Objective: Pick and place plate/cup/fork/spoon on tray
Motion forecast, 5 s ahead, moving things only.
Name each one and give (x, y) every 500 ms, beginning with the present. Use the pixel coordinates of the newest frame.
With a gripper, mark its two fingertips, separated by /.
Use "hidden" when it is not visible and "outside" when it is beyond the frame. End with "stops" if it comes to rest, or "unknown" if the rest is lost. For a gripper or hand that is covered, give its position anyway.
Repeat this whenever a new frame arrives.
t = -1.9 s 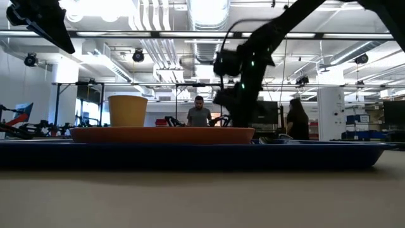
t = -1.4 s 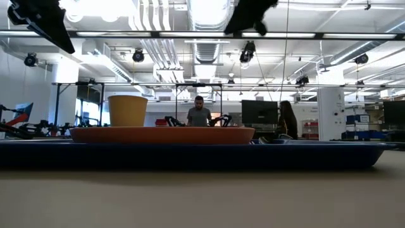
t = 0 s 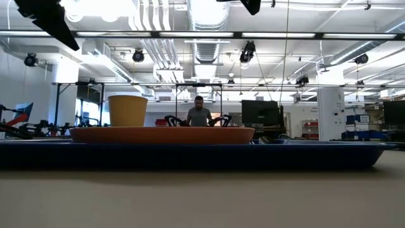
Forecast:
robot's left gripper: (76, 47)/(76, 47) (85, 18)/(85, 18) (74, 8)/(74, 8) (72, 31)/(72, 31) (71, 40)/(71, 40) (70, 51)/(70, 51) (70, 52)/(70, 52) (74, 57)/(74, 57) (78, 43)/(78, 43) (97, 25)/(97, 25) (113, 50)/(113, 50)
robot's right gripper: outside outside outside (320, 18)/(320, 18) (326, 52)/(326, 52) (336, 60)/(336, 60) (335, 72)/(335, 72) (335, 73)/(334, 73) (332, 73)/(332, 73) (327, 70)/(327, 70) (336, 64)/(336, 64)

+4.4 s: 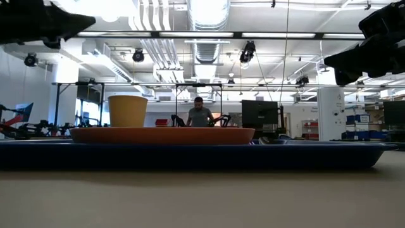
robot's left gripper: (93, 20)/(93, 20) (111, 46)/(111, 46) (114, 61)/(114, 61) (114, 70)/(114, 70) (114, 68)/(114, 68) (109, 38)/(109, 38) (103, 24)/(103, 24) (90, 19)/(90, 19) (89, 26)/(89, 26) (92, 39)/(92, 39) (86, 16)/(86, 16)
robot's right gripper: (327, 71)/(327, 71) (334, 68)/(333, 68) (335, 66)/(335, 66) (325, 70)/(325, 70) (325, 68)/(325, 68) (325, 67)/(325, 67) (324, 65)/(324, 65) (321, 63)/(321, 63) stops

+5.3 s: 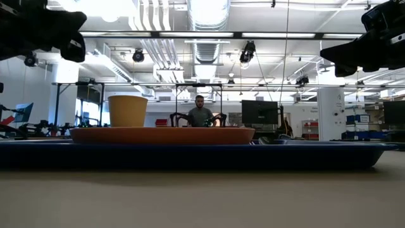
robot's left gripper: (82, 16)/(82, 16) (89, 29)/(89, 29) (91, 34)/(91, 34) stops
robot's right gripper: (321, 63)/(321, 63) (321, 65)/(321, 65) (325, 68)/(325, 68) stops

